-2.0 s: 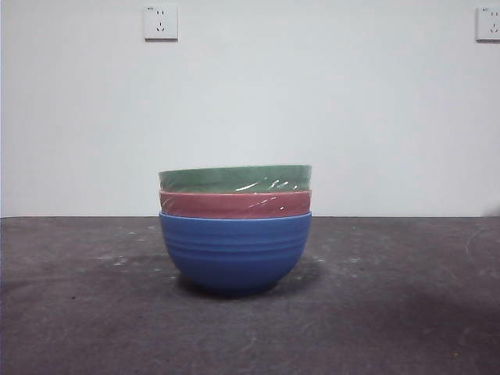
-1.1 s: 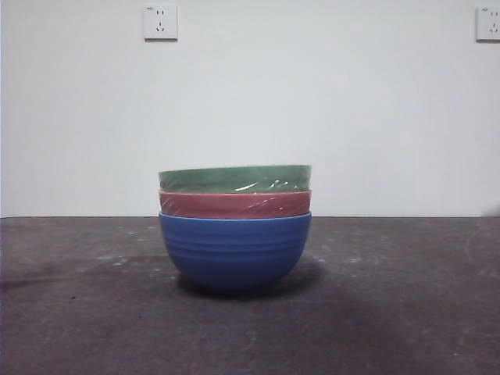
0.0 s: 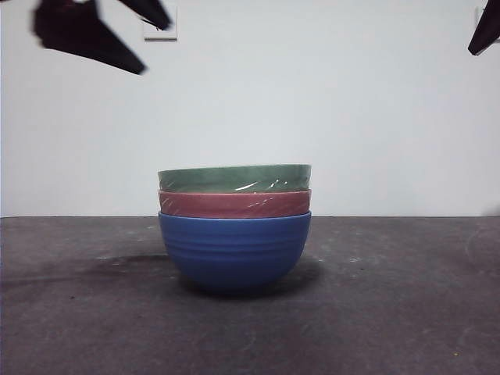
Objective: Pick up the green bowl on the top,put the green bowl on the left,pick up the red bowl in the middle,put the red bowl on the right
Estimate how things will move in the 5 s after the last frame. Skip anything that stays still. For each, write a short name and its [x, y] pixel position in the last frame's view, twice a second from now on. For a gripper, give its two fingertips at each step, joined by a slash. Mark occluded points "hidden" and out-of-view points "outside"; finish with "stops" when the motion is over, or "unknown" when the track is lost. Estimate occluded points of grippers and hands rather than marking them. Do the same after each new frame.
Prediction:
green bowl: [235, 206] [235, 206] [235, 205] [223, 175] [147, 62] [53, 203] [64, 253] stops
left gripper: [167, 25]/[142, 70] [247, 168]/[219, 172] [248, 185]/[231, 183] [246, 153]/[232, 150] [180, 34]/[170, 30] [88, 186]/[79, 181] [104, 242]/[93, 235] [108, 243]/[78, 233] outside outside outside
right gripper: [472, 52]/[498, 69] [473, 53]/[498, 70] [474, 55]/[498, 71] [475, 56]/[498, 72] [476, 56]/[498, 73] [474, 56]/[498, 73] [466, 55]/[497, 67] [386, 44]/[415, 66] [225, 51]/[251, 77] [169, 184]/[198, 190] [187, 217]/[199, 212]

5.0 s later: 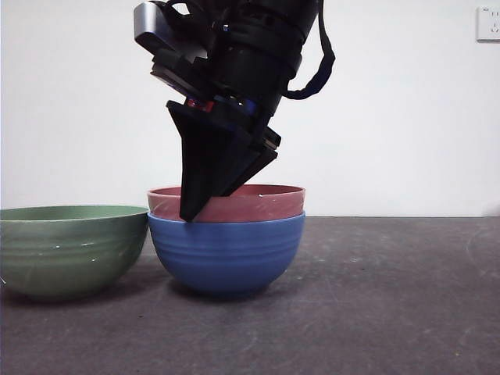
red bowl: [227, 230] [242, 219] [338, 104] [424, 204] [415, 242] [412, 252] stops
blue bowl: [227, 253] [241, 243] [236, 253] stops
right gripper: [187, 218]/[198, 213] [197, 194]/[207, 190] [293, 84]/[302, 79] [371, 178]/[380, 174] [342, 146]/[375, 148] outside [480, 11]/[488, 22] [494, 21]/[498, 37] stops

